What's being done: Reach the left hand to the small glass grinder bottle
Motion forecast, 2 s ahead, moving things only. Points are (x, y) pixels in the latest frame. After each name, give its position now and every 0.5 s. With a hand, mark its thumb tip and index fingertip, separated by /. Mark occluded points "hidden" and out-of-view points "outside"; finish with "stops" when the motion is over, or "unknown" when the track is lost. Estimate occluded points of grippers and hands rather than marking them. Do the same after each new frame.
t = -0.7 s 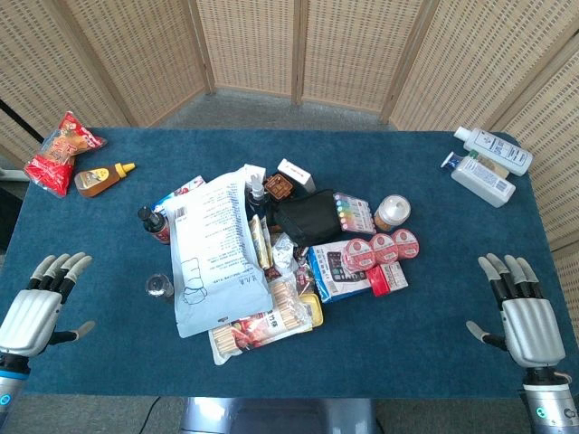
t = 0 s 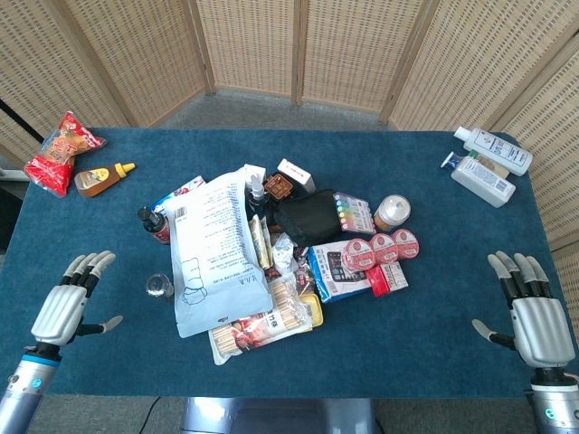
small glass grinder bottle: (160, 288) (160, 288) (161, 288) (154, 292) (142, 281)
left hand: (122, 317)/(115, 255) (158, 309)/(145, 251) (177, 303)/(170, 267) (178, 295)/(167, 284) (171, 278)/(158, 279)

